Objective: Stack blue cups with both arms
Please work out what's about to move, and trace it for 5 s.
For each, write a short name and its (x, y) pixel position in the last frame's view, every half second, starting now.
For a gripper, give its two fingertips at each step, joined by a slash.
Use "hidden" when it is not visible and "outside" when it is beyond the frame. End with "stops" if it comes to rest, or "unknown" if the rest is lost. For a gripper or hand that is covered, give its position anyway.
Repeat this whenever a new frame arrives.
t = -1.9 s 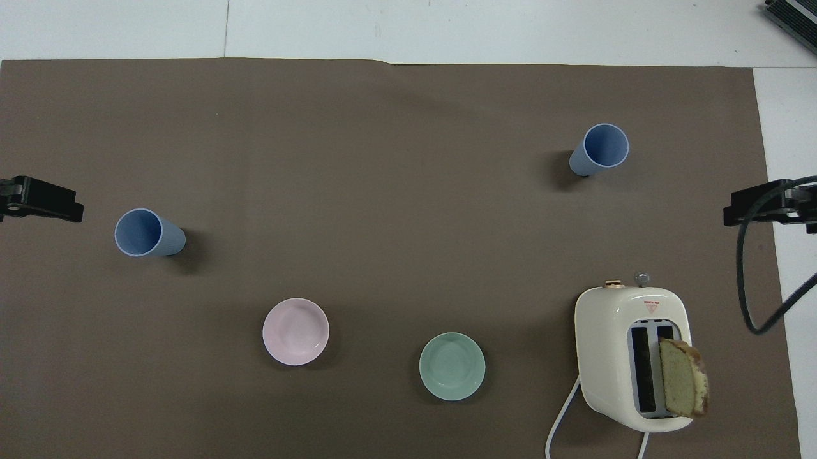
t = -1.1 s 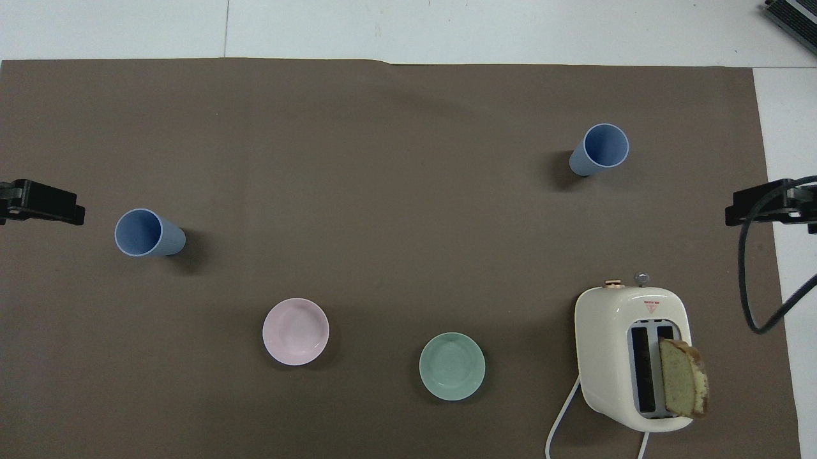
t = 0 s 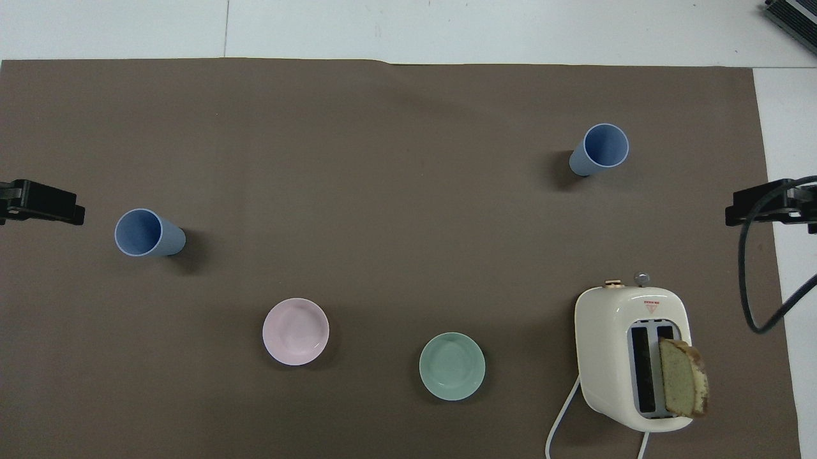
robot's right gripper: (810, 224)/(732, 217) (810, 224)/(732, 217) (810, 224)/(732, 217) (810, 224)/(732, 217) (807, 224)/(730, 217) (807, 224)/(729, 217) (808, 224)/(730, 217) (809, 224)/(732, 217) (809, 224)/(732, 217) (804, 219)/(727, 212) (758, 178)/(691, 172)

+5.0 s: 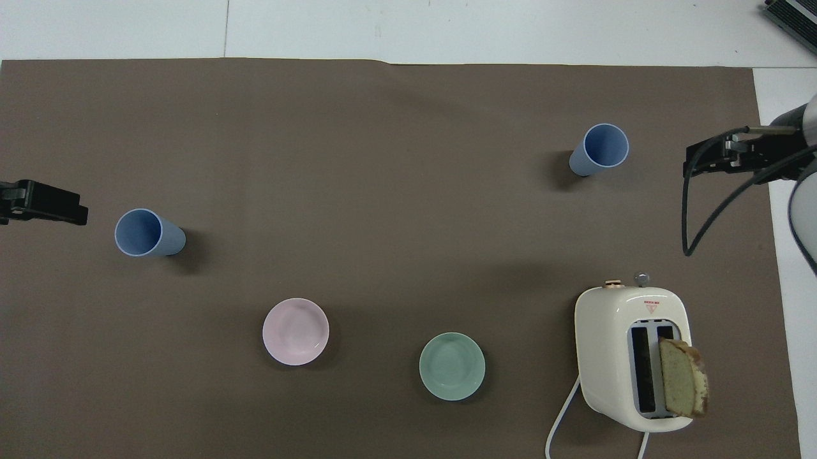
blue cup: (148, 233) (148, 233) (148, 233) (148, 233) (148, 233) (155, 227) (215, 178) (318, 185) (364, 205) (379, 217) (379, 224)
robot's left gripper: (78, 215)/(3, 215) (80, 214)/(8, 216) (114, 223)/(54, 228) (123, 225)/(71, 236) (146, 245)/(104, 256) (136, 239)/(134, 239) (187, 188)/(185, 189) (308, 199)/(306, 200) (347, 213)/(345, 214) (363, 229)/(361, 229) (364, 235)/(360, 237)
robot's right gripper: (754, 175)/(687, 170) (710, 152)/(652, 147) (692, 139)/(639, 138) (665, 141)/(616, 140) (654, 143)/(607, 142) (645, 145)/(609, 145) (644, 147)/(609, 146) (643, 147)/(609, 147) (640, 150)/(609, 150) (624, 150)/(621, 150) (636, 140)/(633, 140)

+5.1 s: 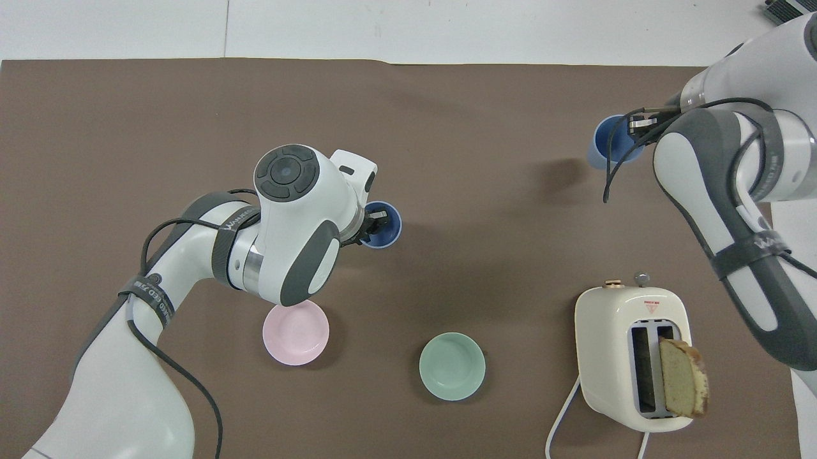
blue cup: (617, 143) (617, 154) (572, 177) (459, 204) (395, 212) (375, 210) (371, 210) (371, 214) stops
robot's left gripper: (364, 235)/(359, 237) (349, 199)/(309, 217) (250, 182)/(196, 200) (176, 198)/(118, 205) (113, 215)/(49, 214) (68, 231)/outside (50, 236)/outside (49, 234)/outside (52, 234)/outside stops
robot's right gripper: (641, 141)/(638, 141) (646, 153)/(643, 153) (602, 177)/(599, 177) (473, 216)/(470, 215) (421, 219)/(418, 218) (405, 215)/(402, 215) (399, 213)/(396, 212) (399, 219)/(396, 218) (400, 224)/(397, 223) (414, 221)/(386, 217) (535, 202)/(475, 191)

